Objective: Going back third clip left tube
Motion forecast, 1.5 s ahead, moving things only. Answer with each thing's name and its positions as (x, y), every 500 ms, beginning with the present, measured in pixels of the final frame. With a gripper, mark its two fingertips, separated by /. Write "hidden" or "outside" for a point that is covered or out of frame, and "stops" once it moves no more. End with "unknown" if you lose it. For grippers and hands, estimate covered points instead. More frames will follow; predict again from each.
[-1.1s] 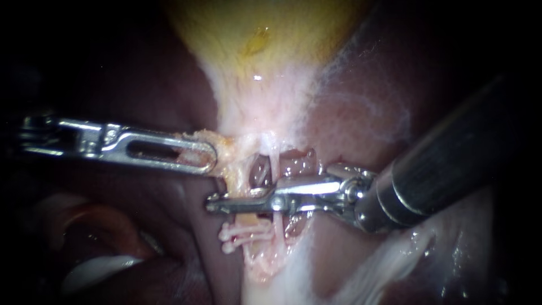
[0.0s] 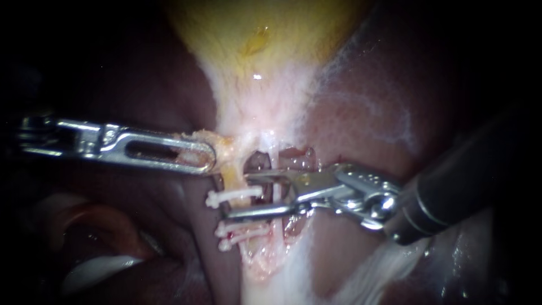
white surgical clip: (234, 196) (232, 195) (236, 195) (248, 193)
yellowish gallbladder duct: (238, 191) (237, 191) (240, 191) (253, 190)
left gripper: (215, 158)/(212, 153) (214, 158)/(211, 153) (218, 159)/(215, 154) (238, 154)/(233, 149)
right gripper: (244, 176)/(220, 215) (310, 156)/(310, 205) (330, 147)/(333, 200) (332, 147)/(335, 201)

